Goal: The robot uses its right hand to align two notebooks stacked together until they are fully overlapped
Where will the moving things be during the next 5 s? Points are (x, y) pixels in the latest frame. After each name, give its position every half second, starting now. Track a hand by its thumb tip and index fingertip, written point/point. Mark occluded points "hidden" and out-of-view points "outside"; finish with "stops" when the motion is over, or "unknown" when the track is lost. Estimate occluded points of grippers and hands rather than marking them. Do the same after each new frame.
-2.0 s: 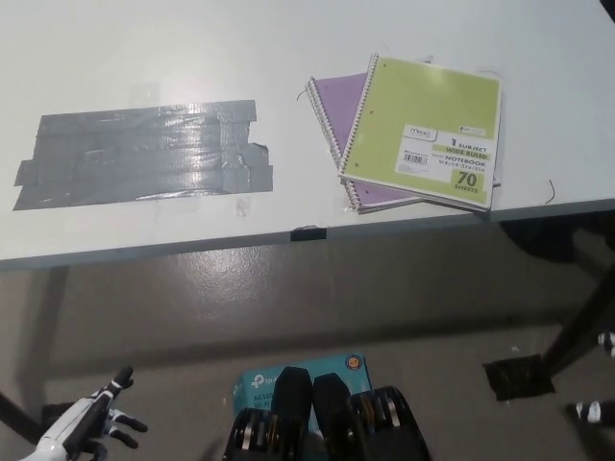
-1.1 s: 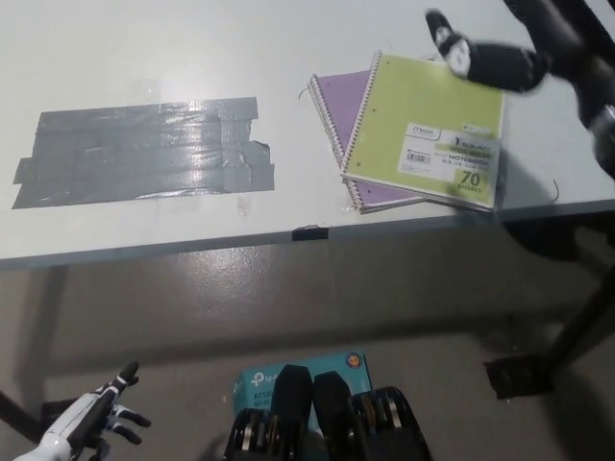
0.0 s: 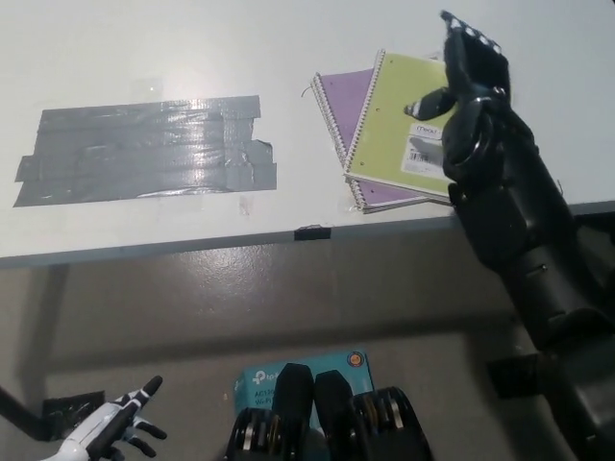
green spiral notebook: (427, 129) (427, 129) (431, 126) (442, 122) (452, 123) (474, 126) (453, 131) (444, 137) (435, 136) (420, 131) (410, 130)
left robot hand: (159, 379)/(165, 437) (174, 388)/(176, 442) (182, 391)/(183, 445) (195, 395)/(194, 445) (200, 392)/(198, 444) (202, 391)/(200, 446) (204, 390)/(202, 445) (206, 391)/(204, 441) (210, 391)/(208, 443) (213, 390)/(211, 443) (213, 387)/(212, 438)
right robot hand: (406, 109)/(443, 12) (405, 139)/(454, 56) (389, 164)/(436, 94) (406, 163)/(445, 114) (416, 162)/(439, 124) (439, 161)/(458, 131) (430, 176)/(434, 146) (434, 187)/(430, 156) (429, 187)/(423, 156) (419, 184)/(408, 153) (412, 185)/(400, 152)

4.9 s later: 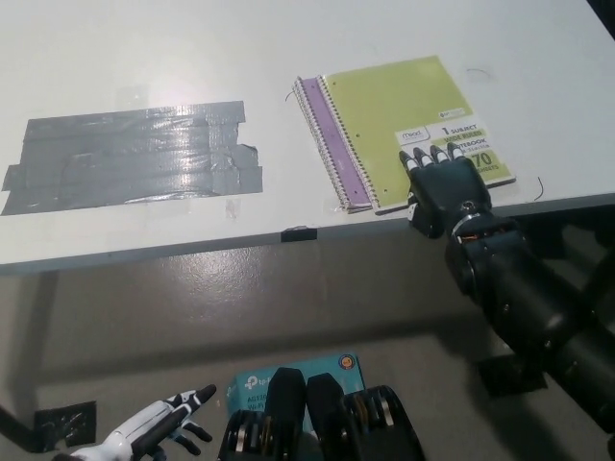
green spiral notebook: (412, 131) (396, 130) (386, 130) (384, 130) (383, 130) (376, 133) (377, 134) (391, 132) (395, 132) (394, 132) (402, 133)
left robot hand: (213, 387)/(211, 439) (214, 386)/(212, 433) (214, 386)/(212, 430) (215, 388)/(212, 430) (216, 393)/(213, 438) (219, 396)/(217, 444) (221, 403)/(219, 452) (222, 405)/(221, 457) (224, 405)/(224, 456) (224, 407)/(219, 459) (221, 417)/(223, 451)
right robot hand: (414, 184)/(402, 152) (401, 185)/(386, 153) (392, 185)/(377, 153) (390, 185)/(376, 153) (386, 188)/(373, 154) (375, 191)/(364, 157) (374, 191)/(365, 158) (386, 187)/(378, 155) (389, 186)/(381, 154) (393, 188)/(383, 155) (409, 188)/(401, 153)

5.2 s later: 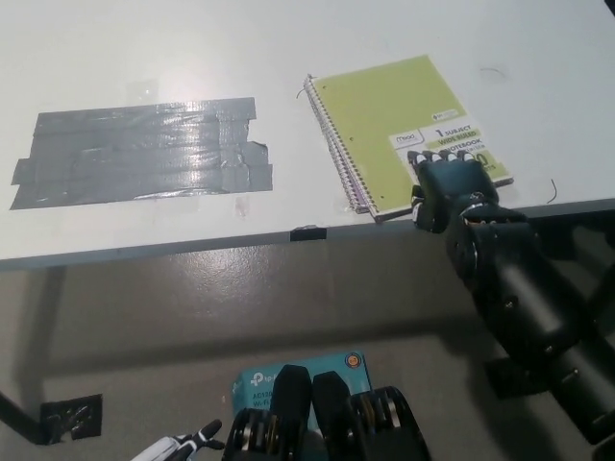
left robot hand: (219, 423)/(226, 447) (218, 431)/(226, 456) (214, 440)/(221, 459) (210, 450)/(215, 459) (208, 453)/(213, 459) (199, 449)/(206, 459) (183, 434)/(193, 459) (170, 420)/(186, 450) (165, 418)/(182, 446) (144, 405)/(159, 414) (144, 411)/(158, 428)
right robot hand: (416, 187)/(410, 152) (390, 200)/(401, 107) (431, 114)/(450, 15) (464, 38)/(509, 0) outside outside (588, 459)/(574, 428) (548, 459)/(563, 422) (530, 456)/(561, 399) (520, 440)/(556, 384) (520, 434)/(560, 381)

